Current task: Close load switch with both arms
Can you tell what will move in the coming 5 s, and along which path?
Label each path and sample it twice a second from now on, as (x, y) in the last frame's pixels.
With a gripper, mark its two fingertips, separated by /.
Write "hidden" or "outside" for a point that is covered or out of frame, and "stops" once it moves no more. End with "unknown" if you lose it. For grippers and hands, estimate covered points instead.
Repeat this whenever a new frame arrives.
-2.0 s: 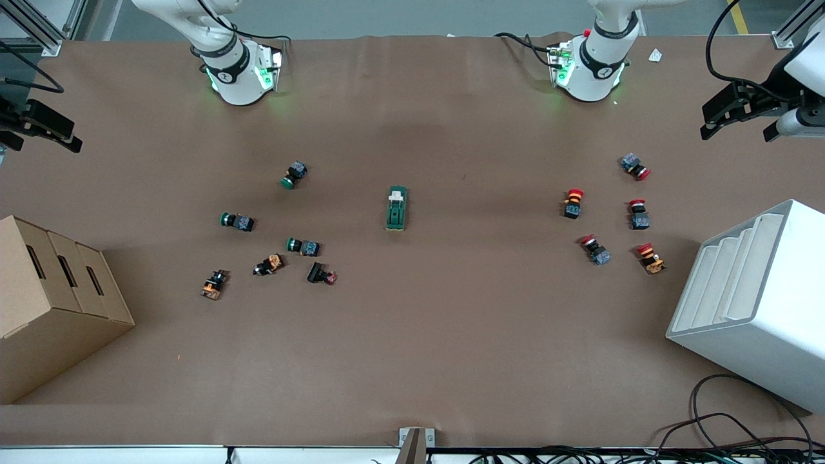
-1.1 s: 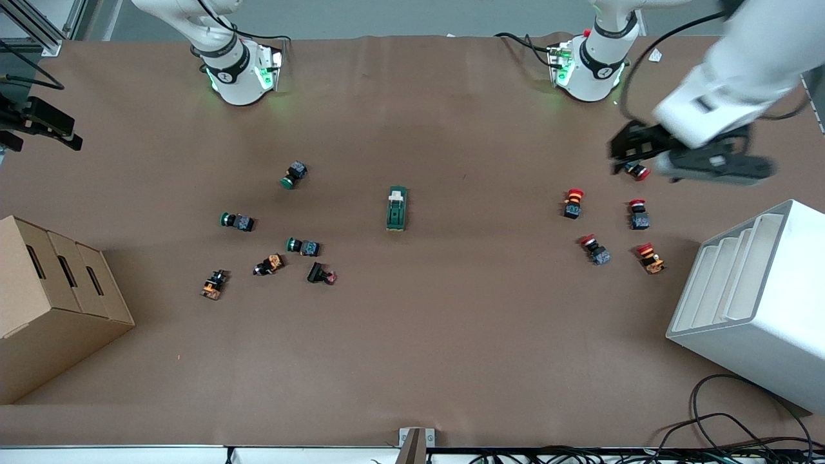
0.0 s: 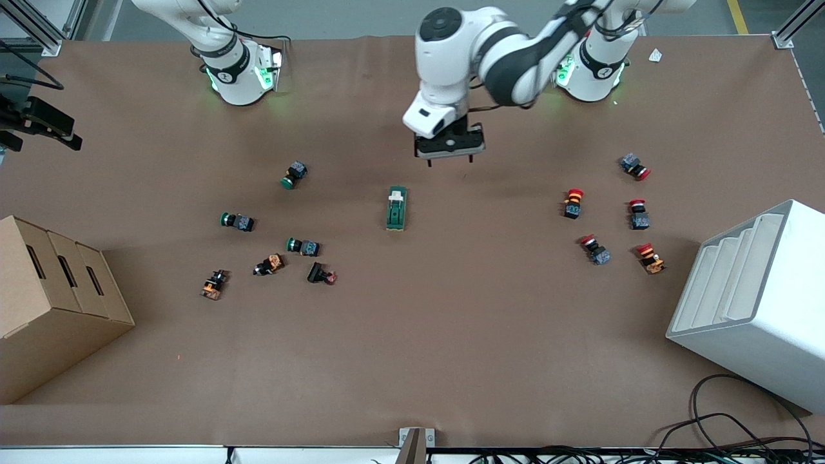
robot's left gripper: (430, 164)/(467, 160) (410, 164)/(443, 156) (389, 157)/(420, 154) (387, 169)/(418, 169) (385, 178)/(416, 179) (387, 185)/(418, 186) stops
robot's right gripper: (23, 147)/(79, 145) (23, 147)/(79, 145) (22, 146)/(78, 145) (21, 146)/(77, 145) (19, 146)/(75, 145) (20, 148)/(76, 148) (45, 175)/(97, 174) (99, 172)/(146, 182) (168, 189)/(209, 208) (253, 207)/(285, 232) (320, 211)/(346, 236)

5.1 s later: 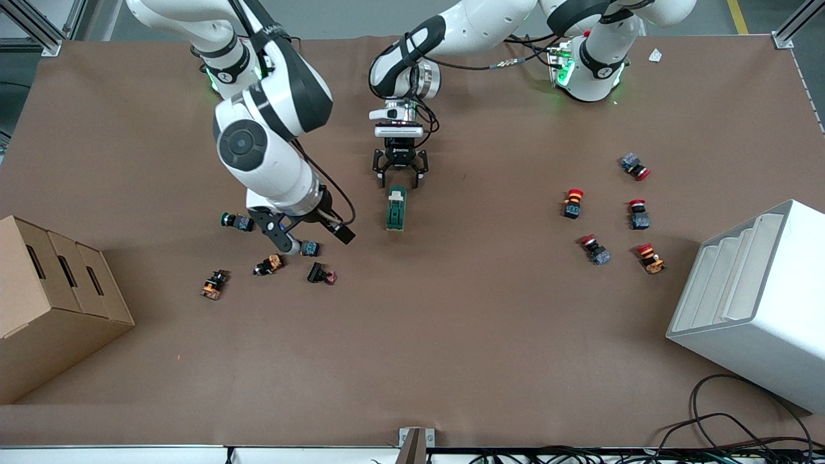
white lever of the green load switch: (396, 196) (396, 196) (396, 196) (396, 196) (396, 196) (396, 197) (396, 197) (394, 201) (393, 214) (393, 221) (394, 224)
robot's right gripper: (324, 210)/(349, 236) (331, 214)/(356, 240) (360, 202)/(383, 227) (376, 191)/(399, 213) (382, 191)/(403, 211) (390, 192)/(410, 211) (393, 193)/(412, 213) (394, 197)/(412, 218) (398, 213)/(416, 234) (398, 219)/(416, 241) (397, 223)/(415, 245)

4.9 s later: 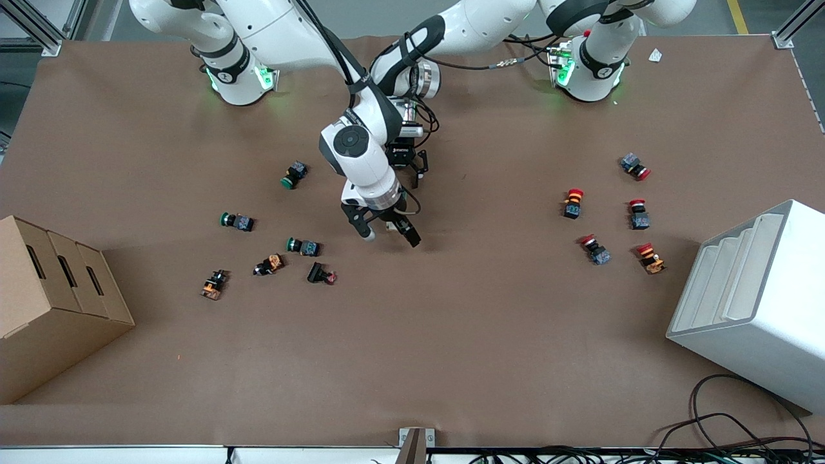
robot's left gripper: (385, 188)/(415, 188) (385, 188)/(415, 188) (386, 188)/(416, 187) (391, 187)/(421, 183) (391, 184)/(421, 179) (388, 177)/(419, 169) (396, 199)/(430, 186) (441, 229)/(479, 212) (496, 252)/(539, 234) (574, 232)/(625, 222) (673, 200)/(729, 198)
robot's right gripper: (397, 222)/(415, 244) (391, 230)/(410, 251) (382, 238)/(400, 259) (368, 245)/(388, 266) (304, 246)/(331, 267) (219, 244)/(251, 257) (110, 226)/(151, 233) (49, 213)/(96, 219) (42, 211)/(90, 218) (32, 186)/(82, 192) (36, 166)/(88, 172)

